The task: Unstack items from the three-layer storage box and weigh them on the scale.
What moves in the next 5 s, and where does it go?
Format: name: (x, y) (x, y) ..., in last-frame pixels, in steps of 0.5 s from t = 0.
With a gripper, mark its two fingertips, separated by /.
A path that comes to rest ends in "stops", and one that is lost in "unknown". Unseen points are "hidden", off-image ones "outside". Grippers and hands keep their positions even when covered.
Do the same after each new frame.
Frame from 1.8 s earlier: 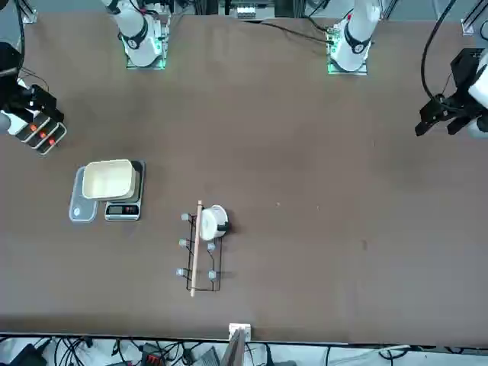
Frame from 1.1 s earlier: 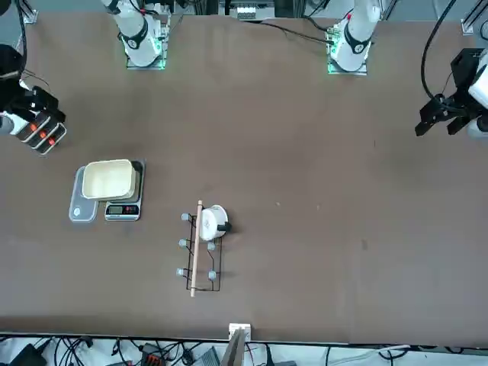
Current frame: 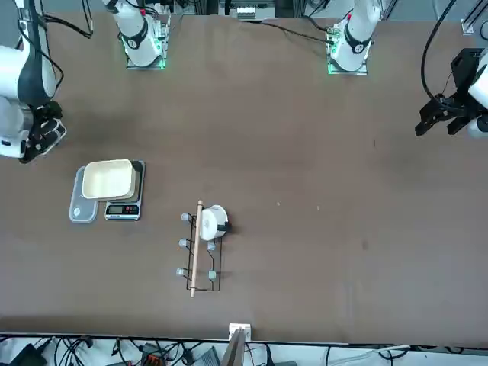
top clear drawer with orange knob: hidden (26, 115) hidden hidden (26, 115) (26, 115) (26, 115) (26, 115) hidden (40, 136) (41, 138)
left gripper: (61, 113)/(50, 116) (41, 111)/(34, 116) (43, 115)/(35, 120) (44, 119)/(37, 124) (42, 120)/(34, 126) (39, 121)/(32, 127) (37, 123)/(32, 127) (37, 124)/(34, 127) (44, 131)/(41, 134) (51, 142)/(48, 145) (55, 143)/(48, 147)

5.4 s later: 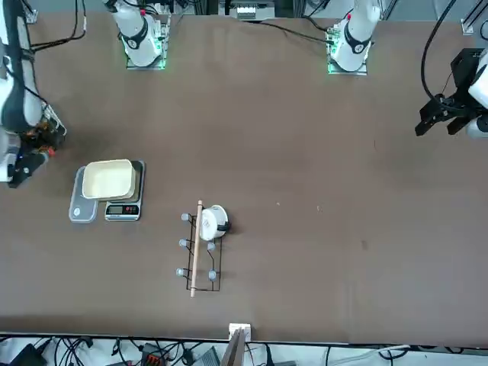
brown toy chicken piece: (43, 137) (43, 137) (43, 137) (43, 137) (43, 137) (42, 137) (39, 142) (68, 157) (104, 172) (122, 180) (125, 181)
left gripper: (57, 140)/(47, 145) (50, 131)/(42, 136) (55, 132)/(45, 137) (55, 134)/(48, 137) (54, 134)/(50, 136) (51, 135)/(47, 138) (46, 141)/(43, 143) (75, 158)/(72, 161) (108, 173)/(103, 175) (105, 170)/(94, 171) (78, 154)/(69, 157)

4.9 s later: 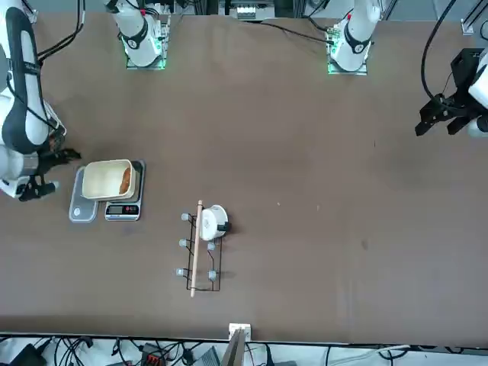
top clear drawer with orange knob: (42, 140) (42, 140) (39, 135) (31, 123) (26, 116) (26, 115) (26, 115) hidden hidden hidden hidden
left gripper: (81, 156)/(71, 159) (71, 150)/(63, 154) (63, 143)/(57, 146) (50, 131)/(47, 134) (45, 123)/(41, 126) (45, 123)/(40, 127) (49, 130)/(42, 136) (50, 136)/(42, 143) (48, 131)/(41, 138) stops

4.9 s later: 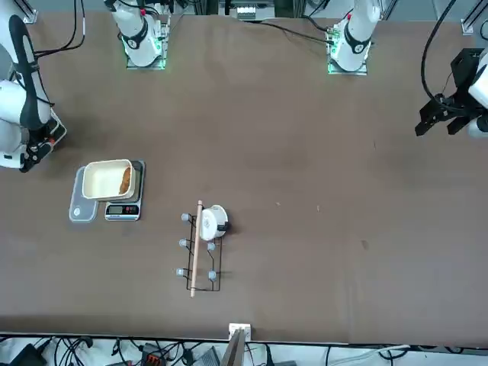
middle clear drawer with orange knob: (34, 123) (37, 127) (44, 136) (48, 142) stops
left gripper: (45, 133)/(42, 136) (49, 136)/(46, 140) (56, 147)/(53, 150) (60, 152)/(55, 156) (66, 154)/(56, 161) (59, 143)/(50, 149) (57, 136)/(45, 142) (57, 134)/(45, 140) (59, 135)/(47, 141) (59, 137)/(50, 141) (57, 140)/(51, 143)

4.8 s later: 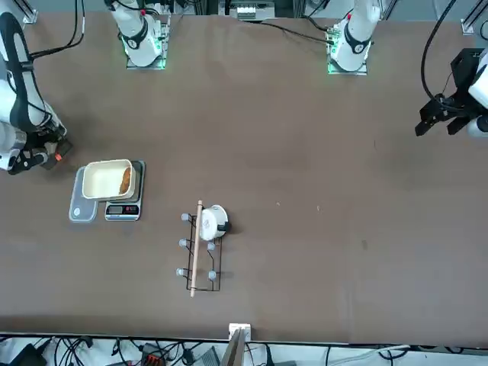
middle clear drawer with orange knob: (50, 144) (50, 144) (50, 144) (50, 144) (50, 144) (50, 144) (49, 143) (46, 138) (36, 126) stops
round beige bun: (50, 145) (48, 147) (61, 156) (87, 170) (108, 181) stops
left gripper: (59, 138)/(53, 141) (55, 141)/(50, 144) (63, 148)/(57, 150) (81, 157)/(73, 159) (89, 162)/(80, 164) (64, 153)/(56, 155) (64, 148)/(58, 151) (66, 143)/(62, 146) (53, 133)/(49, 136) (50, 133)/(46, 136) (47, 132)/(43, 135)

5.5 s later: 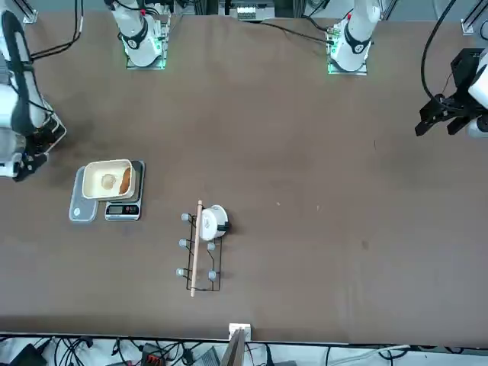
bottom clear drawer with orange knob: (43, 130) (43, 130) (43, 130) (43, 130) (43, 130) (43, 130) (48, 137) (52, 144) (55, 150) stops
left gripper: (53, 137)/(46, 143) (61, 142)/(51, 149) (56, 138)/(48, 145) (56, 139)/(50, 144) (54, 140)/(51, 143) (54, 141)/(51, 144) (58, 148)/(55, 151) (63, 156)/(60, 159) (67, 161)/(62, 165) (68, 161)/(60, 167) (66, 159)/(56, 165)

